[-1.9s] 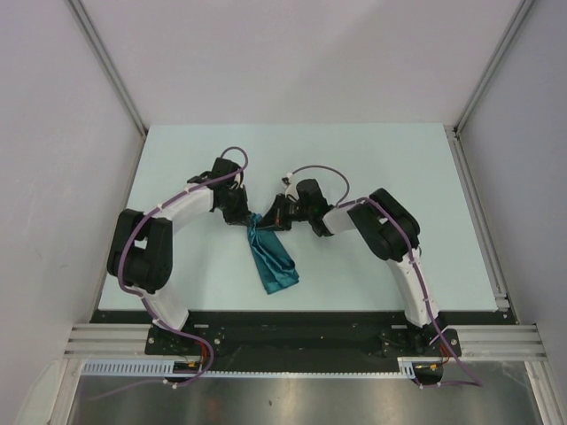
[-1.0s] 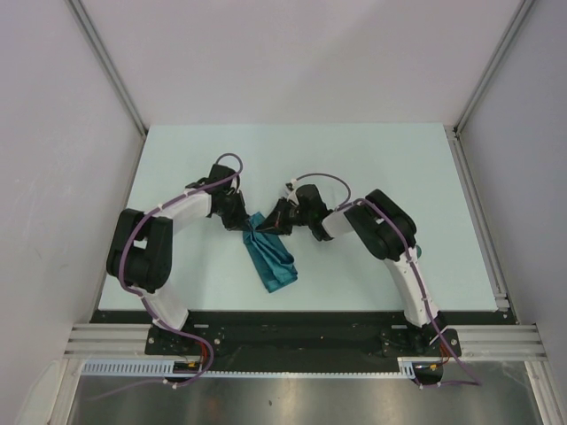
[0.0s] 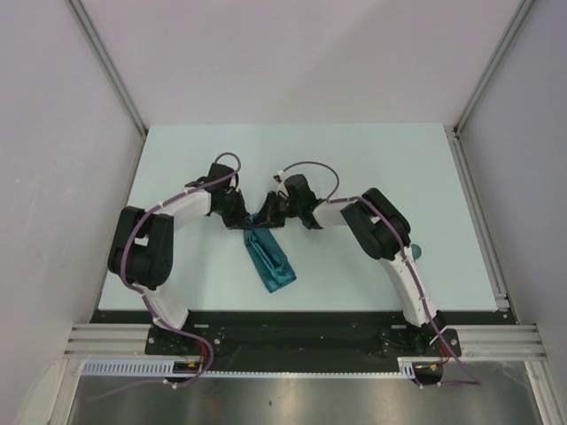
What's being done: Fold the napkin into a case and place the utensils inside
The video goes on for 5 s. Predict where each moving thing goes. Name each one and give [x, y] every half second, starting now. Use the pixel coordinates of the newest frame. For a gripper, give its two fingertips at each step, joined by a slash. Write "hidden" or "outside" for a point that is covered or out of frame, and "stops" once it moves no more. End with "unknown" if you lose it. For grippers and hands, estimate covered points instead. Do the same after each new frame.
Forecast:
robot's left gripper: [253, 227]/[253, 227] [252, 227]/[252, 227] [252, 226]/[252, 226] [253, 226]/[253, 226] [244, 221]/[255, 215] [242, 227]/[249, 223] stops
robot's right gripper: [251, 226]/[251, 226] [252, 227]/[252, 227] [262, 236]/[262, 237] [253, 245]/[253, 245] [257, 243]/[258, 243] [265, 229]/[266, 229] [255, 221]/[256, 222] [247, 227]/[247, 227] [249, 228]/[250, 228] [265, 234]/[276, 235] [277, 258]/[287, 254]

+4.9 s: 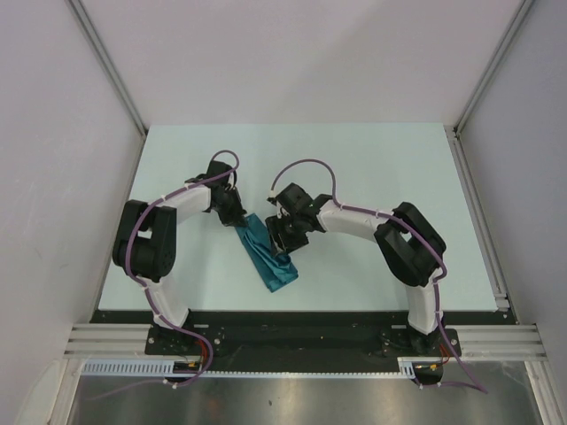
teal cloth napkin: [266, 253] [266, 253] [264, 255] [264, 256] [264, 256] [264, 257] [259, 260] stops
robot's left gripper: [247, 225]/[247, 225] [247, 225]/[247, 225] [248, 226]/[248, 226] [248, 227]/[248, 227] [248, 227]/[248, 227] [248, 227]/[248, 227] [238, 230]/[245, 227] [246, 270]/[246, 270] [254, 271]/[254, 271] [241, 268]/[243, 267] [248, 241]/[248, 241]
robot's right gripper: [273, 255]/[287, 251] [281, 256]/[284, 254] [274, 262]/[279, 259] [275, 256]/[281, 253] [275, 259]/[279, 256] [275, 262]/[275, 262] [266, 269]/[266, 269] [264, 270]/[264, 270] [260, 275]/[260, 275] [262, 272]/[262, 272] [263, 270]/[264, 270]

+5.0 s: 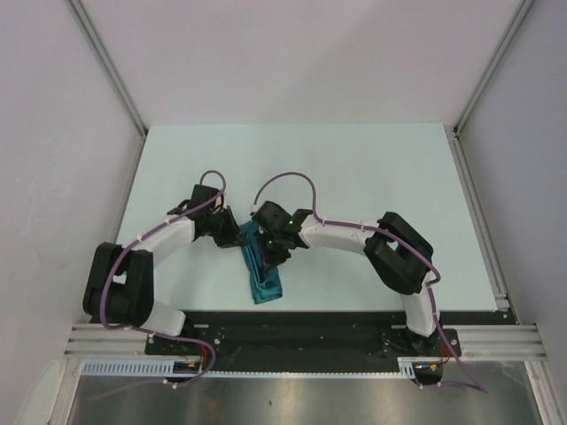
teal cloth napkin: [261, 263] [262, 263] [262, 263] [261, 263] [262, 261] [262, 260] [268, 262] [275, 264] [282, 264] [290, 263] [299, 262]
robot's left gripper: [248, 242]/[248, 242] [251, 244]/[251, 244] [236, 230]/[237, 229] [191, 227]/[191, 227] [193, 225]/[193, 225] [197, 222]/[197, 222] [201, 229]/[201, 229] [234, 246]/[234, 246] [266, 237]/[266, 237] [293, 227]/[293, 227] [293, 229]/[293, 229]
robot's right gripper: [264, 270]/[264, 270] [258, 272]/[262, 271] [250, 275]/[267, 270] [249, 276]/[264, 269] [258, 273]/[263, 270] [253, 272]/[253, 272] [238, 261]/[238, 261] [268, 275]/[268, 275] [298, 267]/[298, 267] [320, 252]/[330, 257] [304, 280]/[309, 280]

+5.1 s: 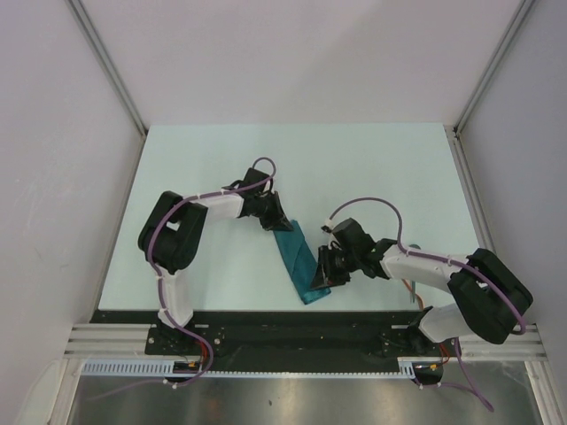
teal cloth napkin: [300, 262] [301, 261] [302, 261] [301, 261] [301, 260] [295, 256] [291, 252] [291, 249] [293, 249] stops
robot's left gripper: [293, 229]/[293, 229] [291, 227]/[291, 227] [274, 231]/[279, 230] [279, 243]/[280, 243] [290, 226]/[291, 225] [302, 224]/[302, 224] [299, 225]/[303, 223] [285, 215]/[288, 214] [274, 265]/[274, 265] [270, 274]/[270, 274] [269, 273]/[269, 273]
robot's right gripper: [311, 286]/[316, 287] [315, 281]/[321, 281] [320, 277]/[332, 278] [318, 288]/[326, 289] [305, 290]/[313, 293] [284, 284]/[292, 287] [262, 271]/[274, 275] [297, 275]/[317, 281] [346, 243]/[362, 253] [328, 226]/[335, 230] [322, 231]/[324, 232]

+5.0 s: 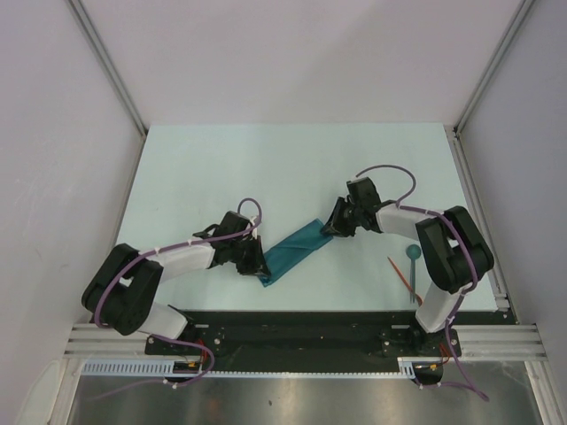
teal spoon: [414, 272] [414, 272] [413, 271] [407, 266] [362, 208] [310, 225] [292, 240] [287, 245] [275, 249] [265, 257] [262, 264]
robot's left gripper: [269, 273]/[269, 273] [264, 256]/[275, 254] [273, 240]/[288, 240] [281, 249]/[293, 249] [268, 239]/[281, 235] [243, 228]/[254, 218] [258, 239]/[266, 235] [265, 242]/[265, 242] [251, 256]/[251, 256] [238, 269]/[238, 269] [238, 277]/[238, 277]
robot's right gripper: [322, 231]/[324, 232] [328, 214]/[345, 222] [407, 257]/[422, 271] [408, 270]/[413, 274] [359, 197]/[359, 197] [310, 225]/[310, 225] [295, 240]/[295, 240] [291, 244]/[291, 241] [318, 220]/[340, 201] [353, 211]/[354, 211] [349, 218]/[350, 218]

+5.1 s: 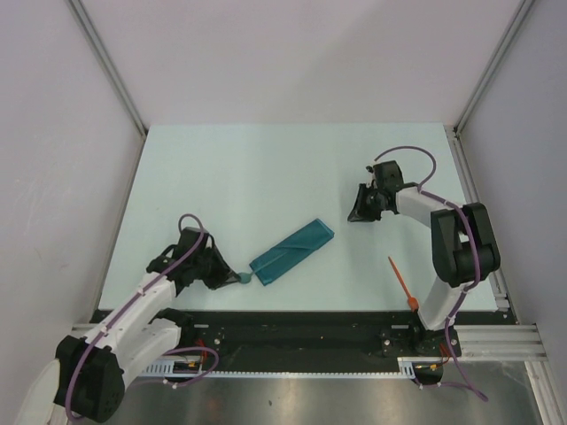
teal spoon: [262, 266] [266, 264] [275, 253] [281, 248] stops
orange fork: [404, 286] [404, 286] [404, 286] [404, 286] [404, 286] [404, 286] [404, 286] [404, 286] [399, 269] [366, 229] [325, 230]
robot's left gripper: [239, 278]/[239, 278] [243, 277]/[243, 277] [253, 267]/[253, 267] [258, 259]/[258, 259] [253, 263]/[265, 252] [250, 244]/[269, 238] [260, 232]/[278, 232] [270, 234]/[288, 236] [272, 228]/[291, 230] [275, 221]/[291, 219] [270, 210]/[284, 211]
robot's right gripper: [349, 219]/[350, 219] [343, 219]/[344, 220] [338, 220]/[339, 220] [338, 220]/[338, 220] [343, 223]/[353, 226] [376, 229]/[398, 249] [406, 275]/[406, 293] [409, 279]/[406, 296] [407, 274]/[407, 274] [370, 218]/[370, 218] [314, 214]/[314, 214]

